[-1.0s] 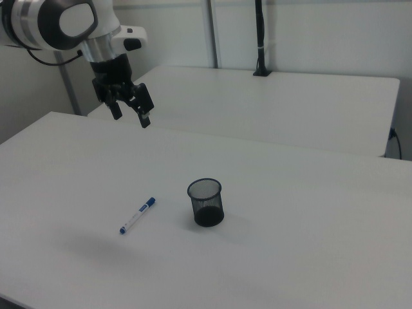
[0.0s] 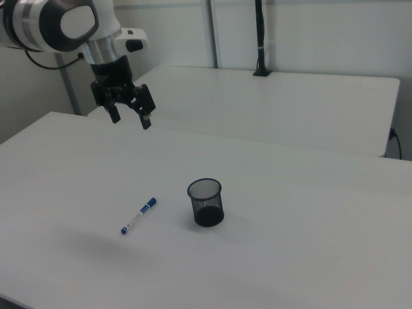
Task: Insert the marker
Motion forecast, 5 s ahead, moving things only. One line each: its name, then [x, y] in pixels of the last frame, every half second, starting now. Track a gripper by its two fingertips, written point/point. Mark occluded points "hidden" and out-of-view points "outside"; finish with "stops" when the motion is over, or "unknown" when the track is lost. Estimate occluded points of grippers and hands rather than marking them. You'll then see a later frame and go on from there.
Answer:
blue and white marker: [139, 216] [139, 216] [139, 216] [139, 216] [139, 216] [139, 216] [144, 203] [150, 186] [170, 176] [190, 166] [207, 162]
gripper: [147, 127]/[119, 121] [144, 144]/[114, 142] [148, 174]/[122, 169] [158, 191]/[135, 187] [159, 202]/[144, 197] [157, 206]/[145, 203] [154, 204]/[150, 203] [165, 174]/[161, 173] [181, 137]/[176, 135] [210, 134]/[206, 133] [217, 142]/[212, 140]

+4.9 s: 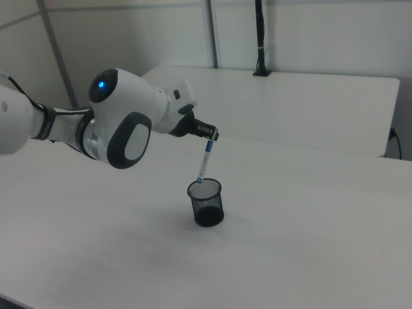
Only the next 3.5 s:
blue and white marker: [206, 159] [209, 171] [207, 189] [205, 197] [203, 202] stops
black mesh pen holder: [207, 203] [207, 203] [204, 207] [204, 209] stops
gripper: [216, 137]/[211, 135] [220, 150]/[215, 148] [216, 168]/[211, 167] [214, 175]/[208, 175] [221, 170]/[202, 167] [216, 148]/[189, 142] [170, 129]/[144, 120] [150, 132]/[123, 123]

